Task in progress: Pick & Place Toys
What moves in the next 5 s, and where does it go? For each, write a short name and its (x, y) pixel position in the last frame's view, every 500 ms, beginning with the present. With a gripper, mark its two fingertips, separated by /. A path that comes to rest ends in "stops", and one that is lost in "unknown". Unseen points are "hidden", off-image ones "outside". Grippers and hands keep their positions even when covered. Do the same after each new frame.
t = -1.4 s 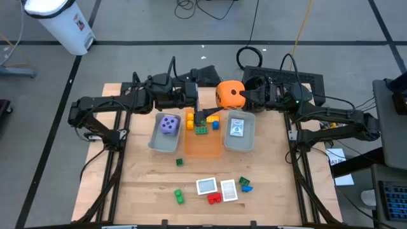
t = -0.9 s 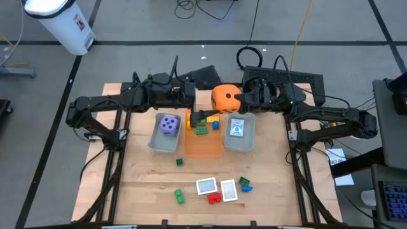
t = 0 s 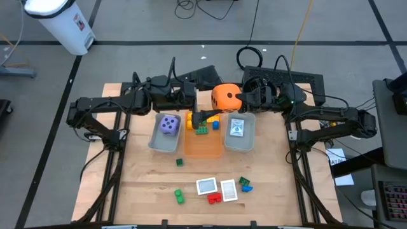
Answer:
orange foam die: (226, 97) (226, 98) (226, 98) (225, 98) (225, 97) (224, 95) (217, 90) (199, 93) (176, 111) (162, 128) (161, 135)
robot's left gripper: (224, 95)/(225, 116) (222, 98)/(224, 118) (223, 100)/(224, 117) (221, 95)/(222, 113) (218, 91)/(220, 109) (217, 88)/(219, 105) (213, 83)/(216, 100) (194, 80)/(198, 96) (171, 105)/(176, 117) (159, 121)/(163, 134) (159, 127)/(161, 141)
robot's right gripper: (234, 94)/(225, 100) (232, 95)/(224, 101) (233, 95)/(224, 101) (233, 96)/(223, 101) (234, 93)/(224, 98) (236, 87)/(226, 92) (238, 87)/(227, 92) (242, 84)/(231, 88) (241, 85)/(230, 89) (241, 87)/(230, 91) (240, 89)/(230, 92)

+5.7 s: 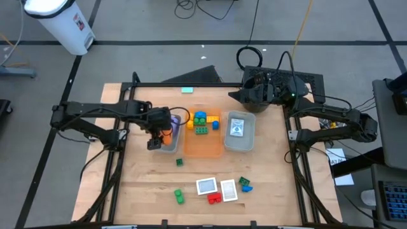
robot's left gripper: (163, 129)/(163, 142) (165, 131)/(165, 144) (167, 133)/(166, 145) (166, 132)/(166, 147) (166, 135)/(165, 148) (165, 132)/(165, 147) (164, 132)/(164, 147) (168, 134)/(167, 149) stops

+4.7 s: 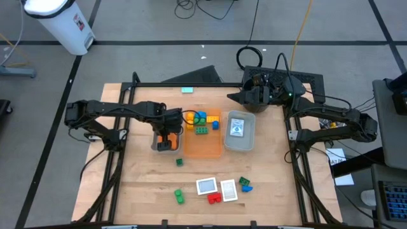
orange foam die: (167, 140) (169, 139) (171, 138) (176, 137) (175, 137) (174, 137) (179, 136) (184, 137) (185, 137) (184, 138) (181, 138)
gray plastic bin: (167, 133) (168, 132) (169, 132) (172, 131) (173, 130) (174, 130) (175, 130) (179, 131) stops
orange plastic tray: (203, 133) (203, 133) (203, 133) (205, 133) (207, 133) (207, 133) (208, 133) (211, 133) stops
robot's left gripper: (168, 133)/(169, 148) (169, 135)/(169, 149) (173, 132)/(174, 146) (177, 129)/(179, 143) (178, 128)/(181, 143) (175, 129)/(178, 143) (182, 128)/(184, 142) (187, 129)/(188, 143) stops
robot's right gripper: (235, 93)/(227, 95) (235, 93)/(227, 95) (235, 94)/(227, 95) (234, 94)/(227, 96) (234, 94)/(227, 96) (226, 116)/(224, 112) (212, 142)/(212, 136) (195, 141)/(196, 137) (187, 137)/(187, 135) stops

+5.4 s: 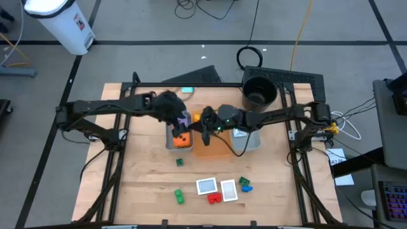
robot's left gripper: (186, 118)/(191, 131) (182, 99)/(189, 108) (182, 95)/(187, 105) (180, 88)/(186, 98) (185, 82)/(187, 89) (188, 83)/(190, 91) (182, 83)/(185, 87) (185, 80)/(189, 83) stops
robot's right gripper: (188, 127)/(188, 127) (212, 107)/(212, 107) (231, 95)/(231, 94) (234, 87)/(235, 84) (235, 82)/(237, 78) (237, 80)/(239, 76) (237, 80)/(240, 77) stops

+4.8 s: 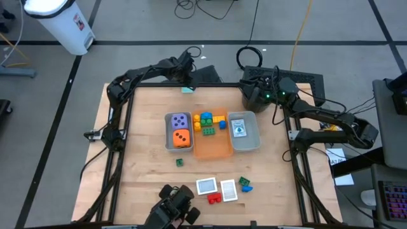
small turquoise block: (187, 90) (187, 90) (187, 90) (187, 91) (187, 92) (188, 99) stops
robot's left gripper: (187, 82)/(190, 83) (187, 81)/(190, 83) (187, 86)/(190, 88) (186, 88)/(189, 90) (186, 93)/(189, 95) (187, 95)/(190, 98) (189, 90)/(191, 94) (189, 92)/(189, 104) stops

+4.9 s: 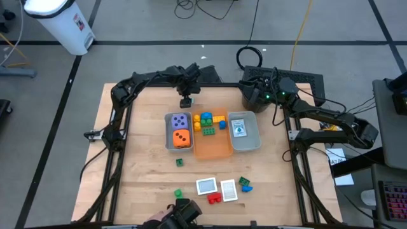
small turquoise block: (188, 100) (188, 100) (188, 100) (200, 92) (213, 85) (217, 93) (223, 101) (228, 104) (228, 101) stops
robot's left gripper: (189, 95)/(190, 103) (187, 98)/(187, 107) (187, 100)/(187, 105) (197, 93)/(199, 96) (215, 86)/(214, 86) (218, 96)/(216, 94) (224, 101)/(223, 98) (228, 110)/(227, 108) (228, 106)/(227, 103) stops
robot's right gripper: (237, 84)/(239, 81) (237, 84)/(239, 81) (237, 84)/(239, 81) (238, 82)/(239, 79) (242, 73)/(243, 69) (221, 92)/(225, 81) (233, 102)/(234, 94) (236, 109)/(236, 102) (233, 106)/(233, 100) (233, 96)/(235, 89) (231, 96)/(232, 91)

